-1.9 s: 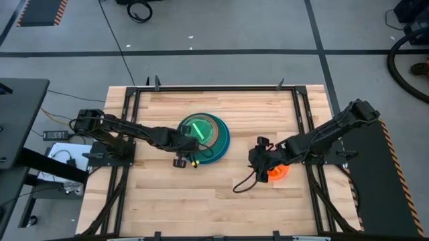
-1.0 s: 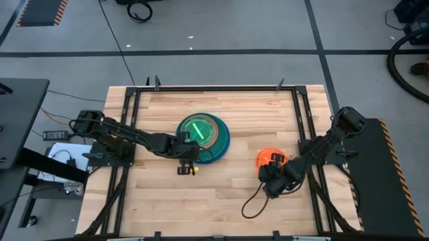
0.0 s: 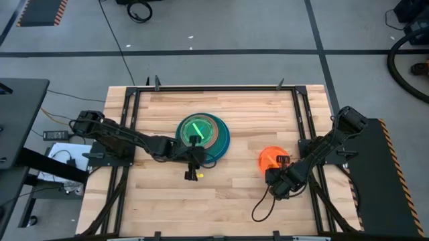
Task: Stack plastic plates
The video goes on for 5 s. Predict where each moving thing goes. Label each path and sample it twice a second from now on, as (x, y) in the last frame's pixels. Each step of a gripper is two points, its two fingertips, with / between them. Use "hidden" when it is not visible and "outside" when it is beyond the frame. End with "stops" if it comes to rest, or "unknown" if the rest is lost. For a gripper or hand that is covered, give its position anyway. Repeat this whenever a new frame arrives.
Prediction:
translucent orange plate: (274, 162) (266, 167) (258, 173) (250, 178) (250, 178) (250, 177) (249, 173) stops
translucent pink plate: (274, 163) (266, 168) (258, 173) (250, 179) (250, 178) (250, 177) (249, 173) stops
robot's left gripper: (207, 156)/(206, 161) (215, 160)/(215, 165) (223, 165)/(222, 170) (223, 167)/(223, 173) (225, 170)/(224, 175) stops
robot's right gripper: (277, 180)/(277, 178) (267, 187)/(267, 186) (261, 190)/(261, 189) (261, 194)/(259, 190) (254, 185)/(253, 180) (252, 181)/(250, 176) (249, 170)/(248, 165) (249, 163)/(250, 158) (250, 158)/(250, 150) (251, 156)/(251, 153) (250, 156)/(250, 156)

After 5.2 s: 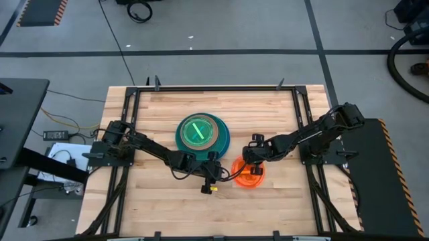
translucent orange plate: (248, 171) (242, 166) (240, 164) (238, 163) (239, 166) (244, 169) (245, 169) (242, 168) (238, 171) stops
translucent pink plate: (248, 171) (242, 166) (240, 165) (238, 164) (239, 167) (244, 169) (245, 169) (242, 169) (238, 171) stops
robot's left gripper: (224, 173)/(224, 178) (224, 169)/(225, 174) (226, 156)/(229, 162) (226, 153)/(229, 160) (225, 154)/(228, 161) (225, 155)/(228, 162) (225, 157)/(228, 164) (226, 159)/(230, 166) (228, 156)/(231, 162) (229, 170)/(231, 178) (232, 172)/(233, 180)
robot's right gripper: (248, 156)/(248, 156) (245, 152)/(245, 152) (244, 148)/(244, 148) (244, 149)/(244, 148) (245, 151)/(246, 151) (250, 154)/(250, 154) (250, 154)/(250, 153) (247, 154)/(247, 153) (244, 156)/(245, 155) (245, 161)/(247, 154) (251, 166)/(252, 157)

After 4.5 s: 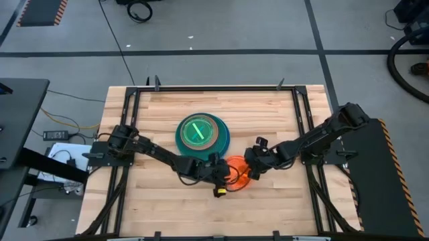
translucent orange plate: (237, 172) (237, 172) (238, 172) (239, 171) (239, 166) (241, 166) (241, 162) (240, 159) stops
translucent pink plate: (237, 172) (237, 172) (238, 172) (239, 171) (239, 167) (241, 167) (241, 164) stops
robot's left gripper: (229, 170)/(231, 178) (232, 172)/(233, 180) (234, 168)/(235, 175) (236, 166)/(235, 174) (239, 158)/(239, 166) (239, 159)/(239, 166) (239, 154)/(238, 162) (238, 150)/(238, 158) stops
robot's right gripper: (245, 161)/(247, 154) (251, 166)/(252, 157) (258, 170)/(259, 161) (254, 173)/(254, 165) (252, 175)/(252, 166) (258, 173)/(259, 165) (259, 166)/(260, 158) (260, 165)/(261, 157) (262, 163)/(264, 156) (263, 163)/(264, 156) (261, 160)/(264, 152)

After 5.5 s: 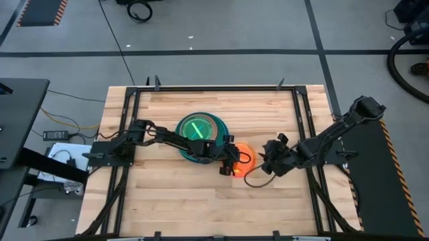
robot's left gripper: (238, 151)/(237, 158) (238, 150)/(237, 158) (238, 150)/(237, 158) (238, 150)/(237, 157) (238, 150)/(237, 158) (239, 144)/(239, 152) (232, 149)/(232, 158) (225, 149)/(227, 157) (226, 143)/(229, 150) (231, 138)/(233, 146) (232, 138)/(233, 142)
robot's right gripper: (259, 154)/(263, 147) (255, 151)/(258, 145) (253, 147)/(256, 142) (249, 150)/(252, 146) (248, 150)/(249, 148) (248, 149)/(249, 148) (248, 144)/(249, 144) stops

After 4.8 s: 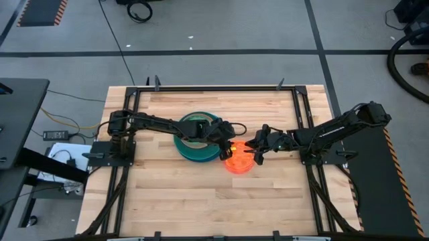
translucent orange plate: (239, 156) (237, 155) (235, 155) (226, 154) (213, 144) (202, 133) (199, 132) stops
translucent pink plate: (239, 158) (238, 160) (238, 162) (237, 166) stops
robot's left gripper: (232, 138)/(234, 143) (232, 139)/(233, 139) (232, 139)/(232, 139) (224, 141)/(225, 141) (211, 130)/(211, 130) (197, 114)/(197, 114) (191, 118)/(191, 118) (191, 111)/(194, 115) (201, 133)/(204, 139) (205, 162)/(207, 170) (216, 170)/(217, 178)
robot's right gripper: (246, 144)/(246, 143) (245, 144)/(245, 143) (247, 150)/(248, 146) (252, 148)/(253, 145) (252, 150)/(254, 146) (252, 152)/(254, 148) (252, 152)/(254, 148) (252, 152)/(253, 148) (248, 155)/(249, 151) (247, 149)/(248, 145) (246, 147)/(247, 143)

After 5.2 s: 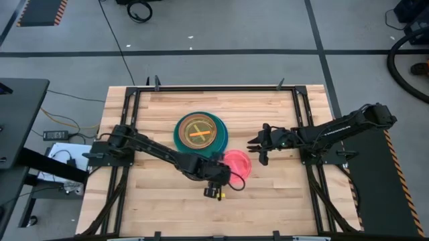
translucent pink plate: (235, 166) (235, 166) (235, 166) (235, 166) (235, 166) (235, 166) (236, 160) (228, 146) (215, 138) (201, 133) (195, 131)
robot's left gripper: (224, 172)/(223, 180) (232, 172)/(229, 179) (229, 180)/(225, 188) (227, 183)/(224, 190) (229, 179)/(225, 185) (228, 175)/(226, 179) (229, 174)/(229, 174) (224, 161)/(224, 161) (208, 146)/(208, 146) (196, 142)/(196, 142) (196, 139)/(196, 144)
robot's right gripper: (247, 147)/(248, 143) (252, 152)/(253, 148) (253, 156)/(254, 152) stops

